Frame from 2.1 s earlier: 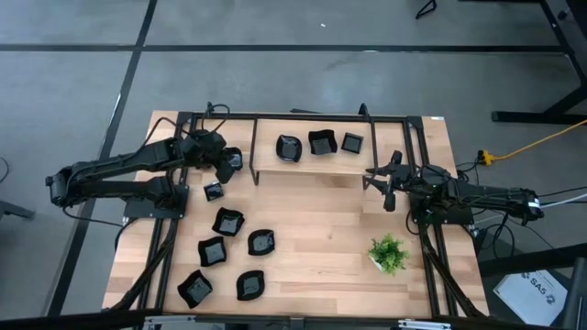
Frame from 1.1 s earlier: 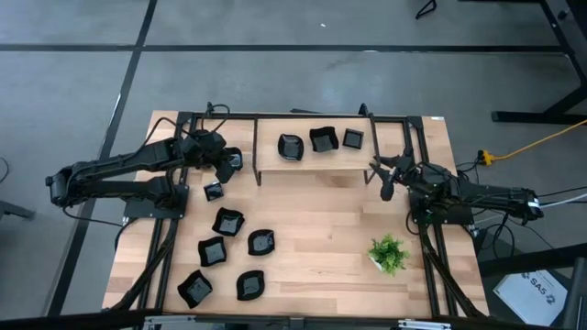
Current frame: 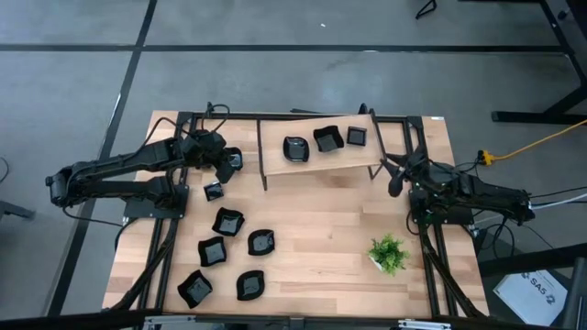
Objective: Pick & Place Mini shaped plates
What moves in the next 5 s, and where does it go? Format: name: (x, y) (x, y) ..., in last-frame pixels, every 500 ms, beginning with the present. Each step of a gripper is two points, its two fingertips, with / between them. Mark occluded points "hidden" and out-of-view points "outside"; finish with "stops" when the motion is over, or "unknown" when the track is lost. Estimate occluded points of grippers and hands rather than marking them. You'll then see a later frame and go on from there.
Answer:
robot's left gripper: (232, 154)/(235, 158) (232, 154)/(235, 158) (232, 154)/(235, 158) (232, 154)/(235, 158) (232, 154)/(235, 158) (234, 157)/(236, 160) (236, 171)/(238, 174) (235, 162)/(240, 164) (238, 160)/(246, 164) (238, 162)/(245, 166) (242, 166)/(243, 166)
robot's right gripper: (381, 160)/(385, 155) (392, 147)/(398, 143) (388, 145)/(394, 140) (374, 187)/(373, 179) (368, 186)/(368, 178) (369, 194)/(368, 186) stops

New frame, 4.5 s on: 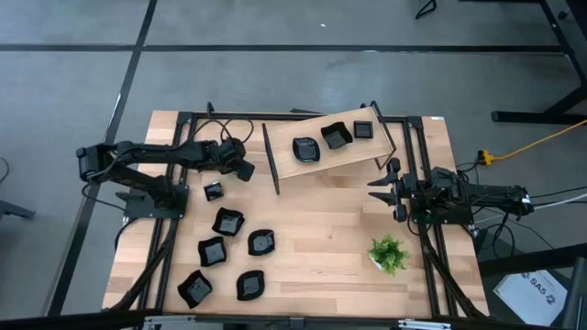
black leaf-shaped plate: (231, 159) (235, 157) (238, 155) (240, 152) (239, 147) (249, 135) (266, 134) (283, 135) (297, 135) (302, 140) (299, 143)
robot's left gripper: (238, 162)/(245, 166) (242, 166)/(243, 166) (244, 167)/(244, 167) (243, 163)/(243, 163) (242, 158)/(242, 158) (249, 148)/(249, 148) (259, 144)/(259, 144) (274, 146)/(274, 146) (288, 138)/(288, 138) (299, 157)/(299, 157) (296, 151)/(296, 151)

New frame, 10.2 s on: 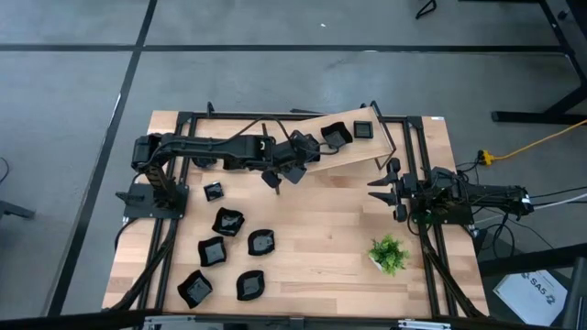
robot's left gripper: (298, 159)/(298, 159) (306, 156)/(306, 156) (306, 159)/(306, 159) (303, 154)/(303, 154) (303, 152)/(303, 153) (302, 151)/(303, 156) (285, 159)/(285, 162) (267, 157)/(269, 160) (256, 163)/(257, 165) (245, 167)/(246, 170) (243, 170)/(244, 172)

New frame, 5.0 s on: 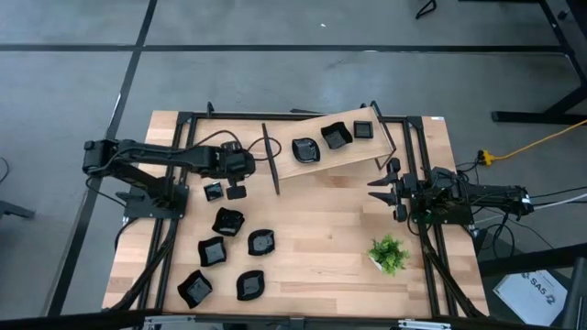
black wavy plate: hidden hidden hidden hidden (234, 158) (234, 158) (234, 158) (236, 158) (237, 144) (239, 130) (265, 126)
robot's left gripper: (243, 170)/(244, 172) (238, 170)/(239, 172) (234, 170)/(234, 172) (241, 174)/(241, 176) (233, 165)/(234, 167) (232, 161)/(234, 168) (233, 163)/(234, 170) (234, 164)/(234, 168) (237, 163)/(237, 163) (243, 143)/(243, 143) (265, 130)/(265, 130)

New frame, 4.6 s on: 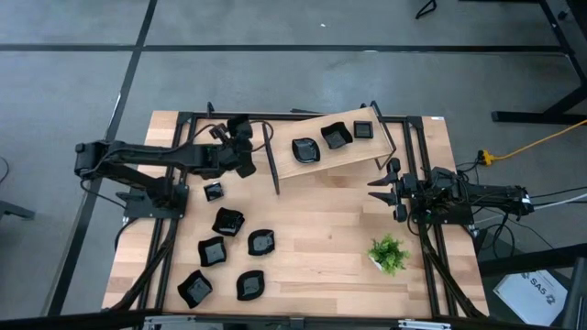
black wavy plate: (239, 127) (271, 125) (302, 123) (331, 122) (337, 125) (335, 129) (334, 132) stops
robot's left gripper: (245, 140)/(245, 140) (271, 129)/(271, 129) (303, 129)/(303, 129) (324, 137)/(324, 137) (325, 136)/(325, 136) (323, 138)/(323, 138) (323, 139)/(323, 139) (323, 139)/(323, 140) (323, 134)/(319, 140) (296, 139)/(295, 147) (262, 171)/(261, 179)

